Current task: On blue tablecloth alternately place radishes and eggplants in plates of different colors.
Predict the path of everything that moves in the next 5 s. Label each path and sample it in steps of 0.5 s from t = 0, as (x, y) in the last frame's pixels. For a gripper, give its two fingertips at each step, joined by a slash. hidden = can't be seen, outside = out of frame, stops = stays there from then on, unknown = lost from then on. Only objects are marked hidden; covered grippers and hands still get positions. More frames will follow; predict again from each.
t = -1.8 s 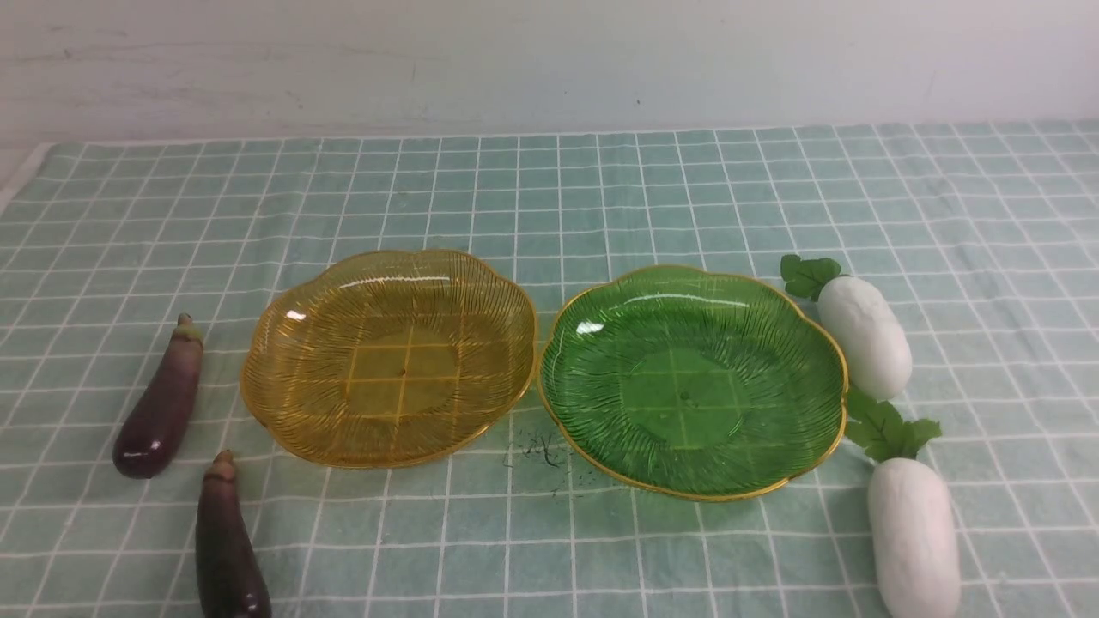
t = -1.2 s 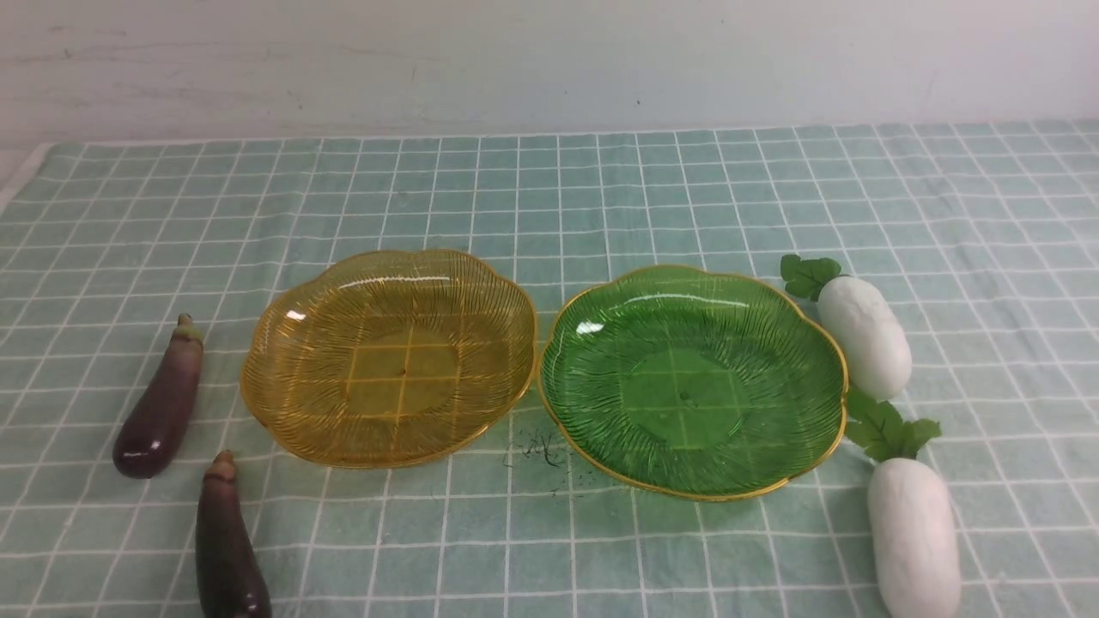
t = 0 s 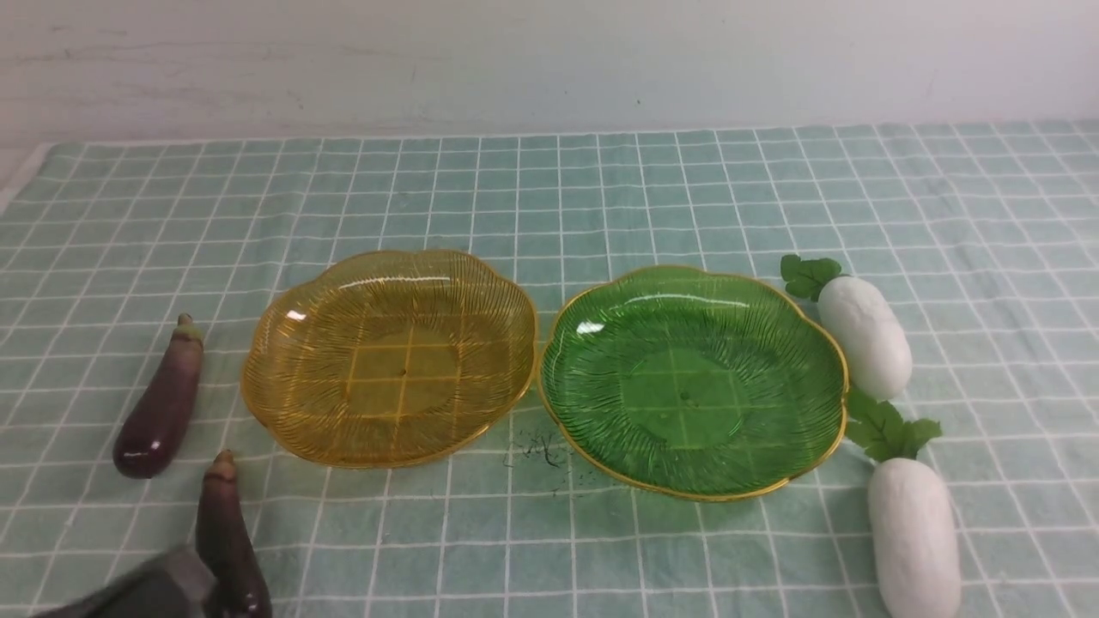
white radish with green leaves: (912, 529) (915, 530) (923, 533) (908, 514) (827, 431) (750, 355) (725, 378) stops
white radish with green leaves: (859, 330) (859, 330) (859, 330) (859, 330) (859, 330) (859, 330) (859, 330) (858, 330) (855, 323) (803, 280) (685, 369)
robot's left gripper: (174, 558)/(174, 558) outside outside stops
robot's right gripper: outside (1047, 531)/(1054, 531) (909, 513)/(973, 506) (890, 550)/(957, 545) (822, 419)/(880, 421) (718, 361)/(773, 361) (779, 287)/(850, 284) (838, 312)/(899, 309) (842, 330)/(887, 329) (794, 247)/(837, 253) (708, 337)/(762, 346)

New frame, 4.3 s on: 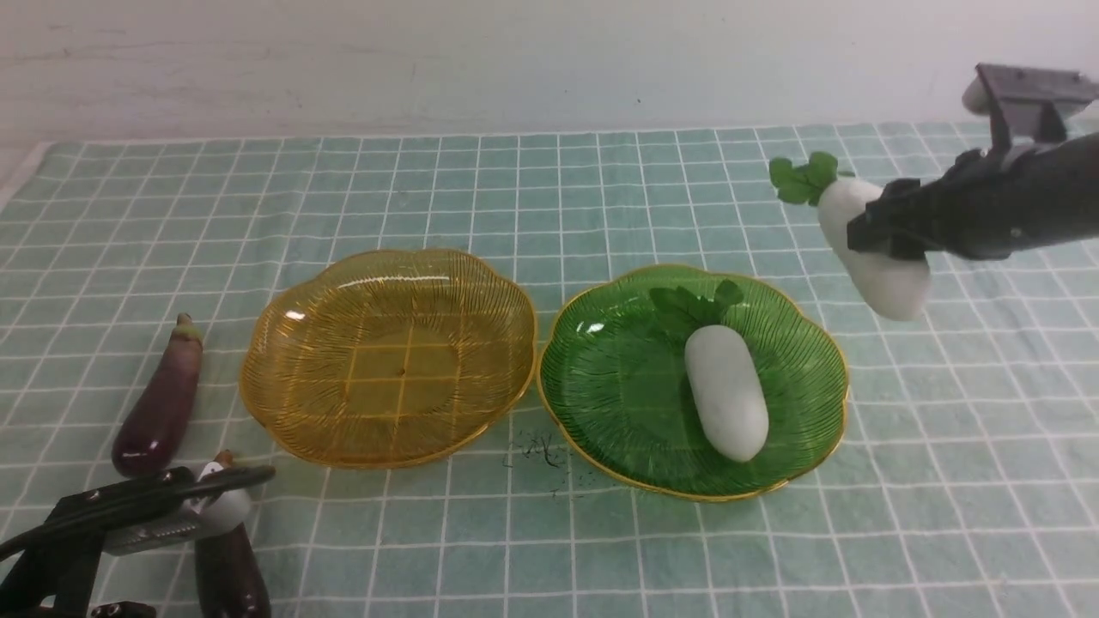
white radish with green leaves: (865, 240) (731, 326) (632, 419) (638, 416) (644, 413) stops
dark purple eggplant: (228, 549) (228, 549) (228, 549) (228, 549) (228, 549) (228, 549) (228, 549) (233, 467) (238, 385) (363, 359) (414, 363)
robot's left gripper: outside outside outside outside outside (136, 560)/(199, 545) (163, 577)/(225, 557) (186, 598)/(240, 582) (156, 455)/(216, 450) (327, 367)/(377, 358) (246, 308)/(310, 309)
robot's right gripper: (856, 247)/(903, 246) (721, 327)/(761, 329) (736, 301)/(796, 324) (947, 295)/(969, 295) outside outside outside outside outside outside outside

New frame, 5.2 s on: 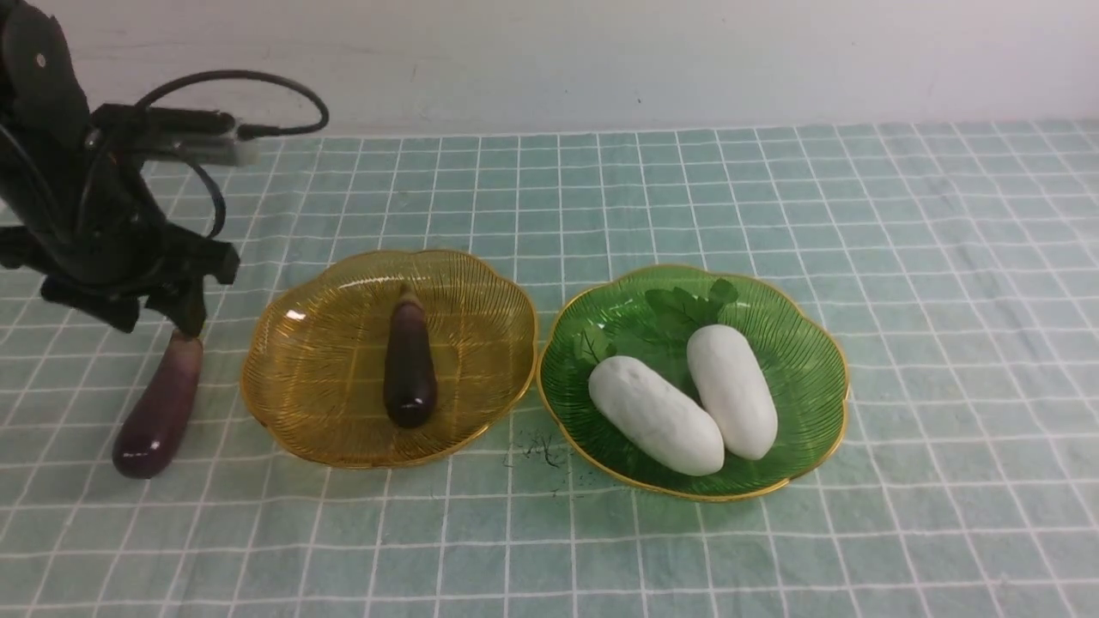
dark purple eggplant: (409, 360) (347, 368) stops
purple eggplant: (160, 405) (148, 408) (106, 378) (189, 315) (316, 306) (413, 345) (445, 359) (460, 359) stops
robot's left gripper: (143, 316)/(199, 321) (132, 420)/(185, 420) (107, 434)/(155, 438) (74, 300)/(130, 302) (360, 319)/(402, 321) (380, 321)/(438, 323) (395, 291)/(395, 291) (391, 305)/(391, 305) (390, 305)/(390, 305) (358, 271)/(358, 271) (139, 132)/(139, 132)

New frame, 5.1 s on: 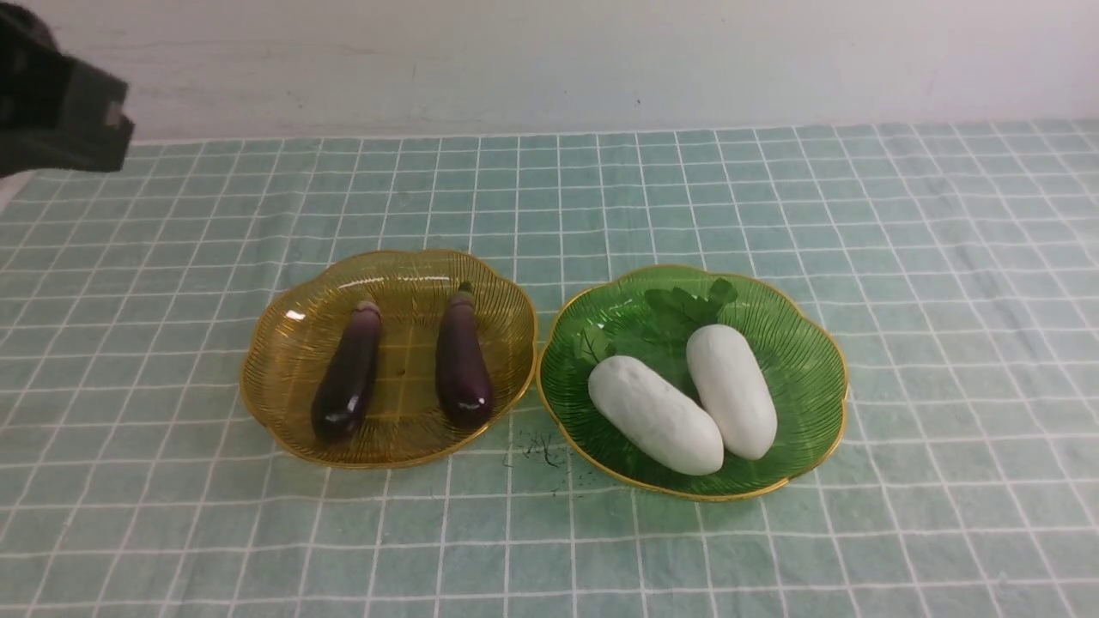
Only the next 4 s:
robot's left gripper: (107, 143)/(107, 143) (38, 407)/(38, 407) (106, 526)/(106, 526) (127, 614)/(127, 614) outside outside stops

